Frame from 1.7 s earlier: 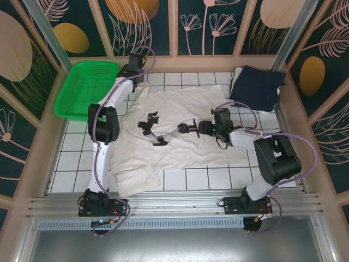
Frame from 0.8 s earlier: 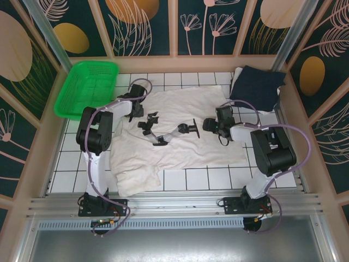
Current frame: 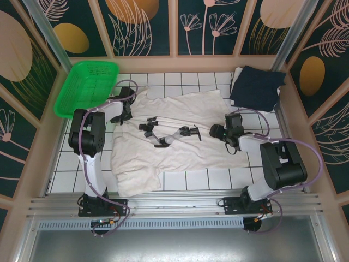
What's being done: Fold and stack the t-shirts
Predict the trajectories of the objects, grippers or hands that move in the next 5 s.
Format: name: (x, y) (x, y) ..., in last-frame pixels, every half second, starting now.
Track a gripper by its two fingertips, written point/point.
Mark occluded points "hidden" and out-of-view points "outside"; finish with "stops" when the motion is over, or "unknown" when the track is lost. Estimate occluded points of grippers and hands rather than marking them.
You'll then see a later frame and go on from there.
left gripper: (123, 116)/(129, 118) (139, 99)/(146, 100) (144, 94)/(148, 95) (139, 88)/(141, 89) (135, 91)/(140, 93) (133, 98)/(139, 100) (132, 102)/(139, 103) (137, 99)/(142, 99) (143, 94)/(147, 95) (142, 90)/(145, 91) (137, 96)/(142, 97)

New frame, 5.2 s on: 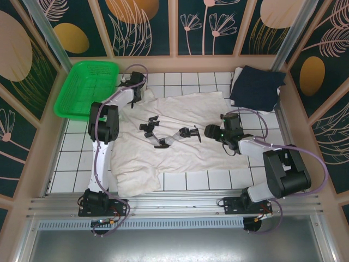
white t-shirt with robot print: (172, 136) (171, 136) (171, 136) (171, 136) (171, 136) (171, 135) (171, 134) (170, 130) stops
left gripper: (134, 99)/(141, 100) (131, 100)/(138, 102) (135, 89)/(142, 90) (145, 95)/(151, 95) (147, 92)/(149, 93) (146, 89)/(149, 90) (139, 100)/(145, 102) (136, 94)/(142, 96) (136, 96)/(142, 99) (137, 116)/(142, 121) (136, 132)/(142, 138)
right gripper: (206, 130)/(206, 133) (205, 128)/(205, 131) (204, 128)/(204, 131) (204, 128)/(204, 131) (204, 130)/(204, 133) (203, 126)/(203, 130) (202, 109)/(202, 112) (210, 101)/(210, 104) (213, 104)/(213, 108) (221, 134)/(220, 137) (221, 135)/(220, 139)

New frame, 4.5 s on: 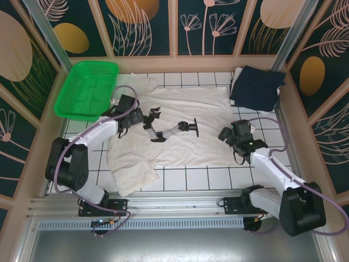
white t-shirt with robot print: (170, 129) (170, 129) (170, 129) (170, 129) (170, 129) (170, 129) (170, 129) (170, 125) (172, 116) (172, 113) (172, 113)
left gripper: (137, 116)/(142, 121) (136, 132)/(142, 138) (136, 148)/(141, 154) (133, 160)/(139, 168) (123, 170)/(130, 179) (120, 174)/(127, 182) (123, 176)/(126, 180) (130, 160)/(133, 162) (135, 130)/(138, 132) (135, 121)/(137, 122) (133, 117)/(136, 118)
right gripper: (221, 134)/(220, 137) (221, 135)/(220, 139) (221, 137)/(219, 141) (220, 139)/(218, 144) (221, 145)/(219, 152) (226, 151)/(224, 158) (230, 155)/(230, 158) (231, 142)/(230, 145) (230, 128)/(229, 130) (229, 122)/(229, 124) (229, 118)/(229, 120)

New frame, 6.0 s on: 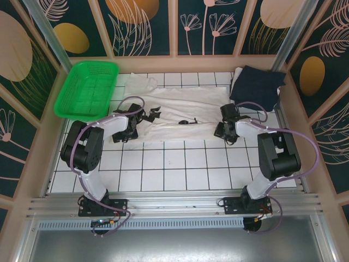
left gripper: (116, 138)/(125, 140) (115, 141)/(123, 142) (115, 136)/(127, 137) (118, 133)/(124, 134) (121, 129)/(124, 130) (125, 123)/(128, 124) (126, 126)/(128, 127) (123, 136)/(126, 138) (128, 128)/(130, 130) (130, 126)/(132, 128) (133, 124)/(135, 126)
right gripper: (217, 131)/(215, 136) (225, 133)/(224, 138) (230, 114)/(227, 120) (227, 116)/(226, 120) (226, 117)/(225, 120) (228, 118)/(227, 120) (227, 124)/(227, 126) (228, 134)/(227, 136) (231, 127)/(231, 129) (230, 125)/(230, 127) (229, 122)/(228, 124)

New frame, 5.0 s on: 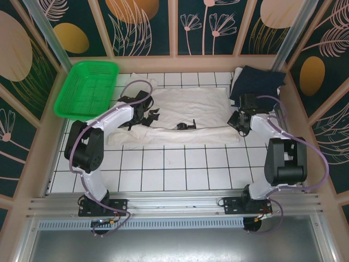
white t-shirt with robot print: (171, 114) (171, 114) (171, 115) (171, 116) (171, 116) (171, 115) (171, 114) (171, 114) (172, 115) (171, 118) (168, 120)
left gripper: (133, 124)/(135, 126) (128, 123)/(130, 124) (123, 137)/(125, 138) (119, 143)/(121, 145) (121, 138)/(124, 140) (126, 129)/(129, 130) (127, 125)/(131, 127) (123, 132)/(128, 133) (118, 139)/(126, 140) (113, 145)/(123, 146) (126, 133)/(137, 134)
right gripper: (229, 122)/(228, 124) (227, 117)/(227, 120) (232, 130)/(231, 132) (234, 137)/(234, 140) (233, 134)/(232, 136) (229, 126)/(229, 128) (227, 123)/(226, 125) (224, 127)/(224, 130) (222, 132)/(221, 135) (223, 138)/(222, 142) (225, 134)/(223, 137)

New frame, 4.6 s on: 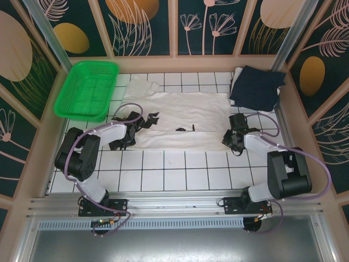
left gripper: (112, 147)/(122, 148) (129, 129)/(141, 130) (133, 136)/(145, 137) (138, 130)/(144, 131) (144, 124)/(147, 126) (144, 120)/(152, 121) (131, 122)/(142, 121) (132, 119)/(142, 118) (129, 124)/(135, 124) (131, 120)/(135, 120) (140, 116)/(146, 116)
right gripper: (224, 140)/(223, 144) (225, 132)/(224, 136) (224, 130)/(223, 134) (225, 130)/(224, 133) (224, 129)/(223, 132) (219, 125)/(218, 128) (212, 126)/(212, 129) stops

